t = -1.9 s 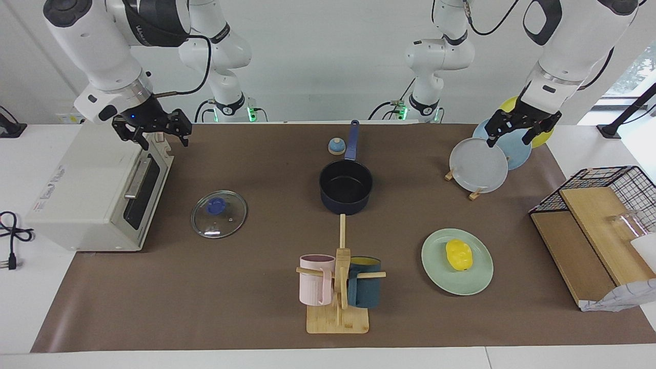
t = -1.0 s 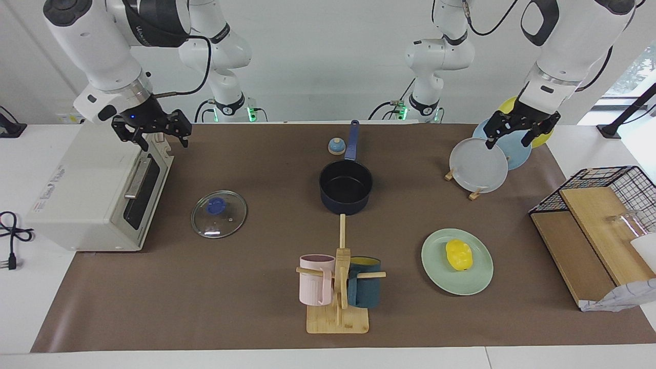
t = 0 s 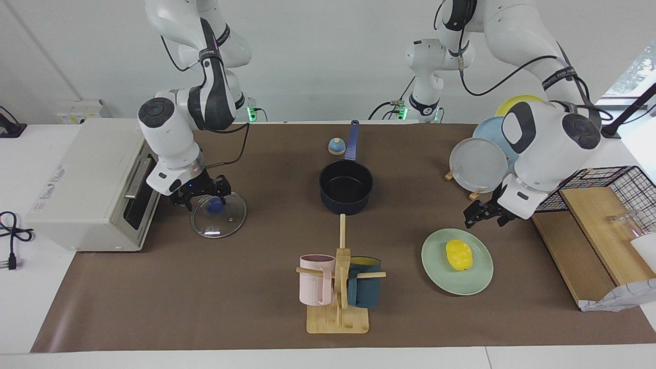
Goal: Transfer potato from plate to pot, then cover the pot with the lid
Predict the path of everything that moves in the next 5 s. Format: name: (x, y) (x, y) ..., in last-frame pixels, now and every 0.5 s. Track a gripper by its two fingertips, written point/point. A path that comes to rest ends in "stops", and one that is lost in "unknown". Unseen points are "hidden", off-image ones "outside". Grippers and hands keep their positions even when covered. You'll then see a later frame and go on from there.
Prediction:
yellow potato: (459, 254) (459, 254) (459, 254) (459, 254) (459, 254) (461, 254) (426, 194) (375, 170) (351, 182) (345, 186) (345, 185)
glass lid with blue knob: (219, 214) (219, 214) (219, 214) (219, 214) (219, 214) (219, 213) (217, 197) (213, 179) (214, 175) stops
robot's left gripper: (470, 222)/(501, 220) (448, 244)/(477, 244) (448, 253)/(477, 252) (451, 259)/(480, 257) (449, 261)/(477, 258) (454, 260)/(473, 258) (436, 193)/(456, 189) (359, 173)/(378, 171) (341, 187)/(359, 186) (336, 192)/(354, 190) (336, 190)/(353, 189)
robot's right gripper: (192, 208)/(223, 202) (199, 208)/(228, 202) (201, 208)/(230, 202) (203, 211)/(230, 205) (206, 211)/(228, 206) (207, 211)/(227, 206) (205, 200)/(226, 194) (197, 170)/(221, 163) (200, 172)/(224, 165) stops

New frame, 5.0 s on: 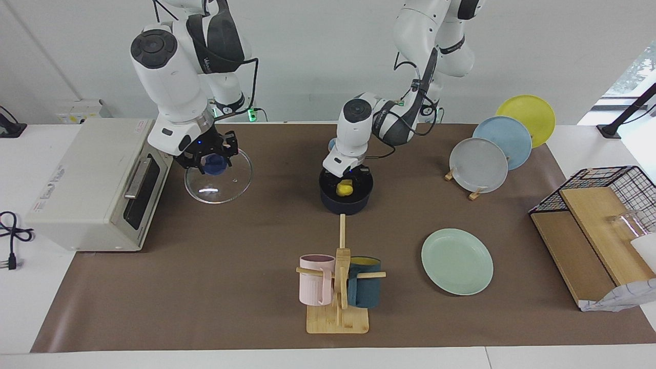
glass lid with blue knob: (218, 174) (219, 174) (271, 168) (324, 175) (339, 175) (343, 177) stops
robot's left gripper: (336, 190)/(353, 189) (343, 182)/(371, 180) (410, 161)/(442, 158) (482, 152)/(515, 150) (483, 151)/(517, 149) (495, 142)/(529, 140) (497, 134)/(532, 131) stops
robot's right gripper: (204, 171)/(228, 165) (206, 171)/(230, 164) (252, 164)/(276, 159) (321, 173)/(341, 170) (329, 171)/(348, 167) (336, 172)/(355, 168) (337, 175)/(356, 171) (337, 177)/(355, 173) (337, 178)/(356, 174) (336, 178)/(356, 174) (324, 181)/(353, 177)

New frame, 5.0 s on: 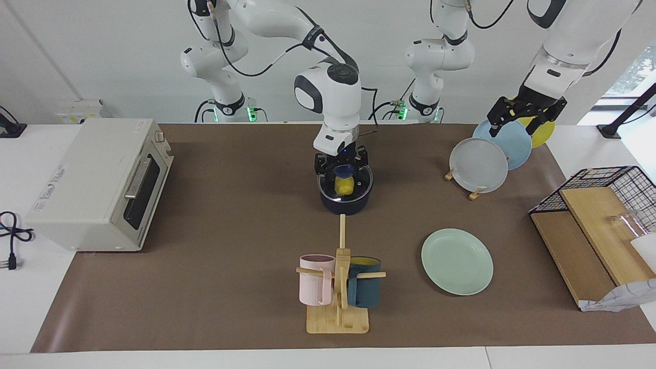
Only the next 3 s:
robot's left gripper: (495, 134)/(530, 131) (498, 127)/(533, 124) (491, 161)/(524, 157) (500, 136)/(535, 132) (495, 138)/(529, 135) stops
robot's right gripper: (323, 181)/(352, 177) (319, 177)/(349, 173) (273, 176)/(306, 172) (193, 161)/(229, 159) (165, 152)/(201, 154) (156, 146)/(193, 146) (155, 145)/(192, 145)

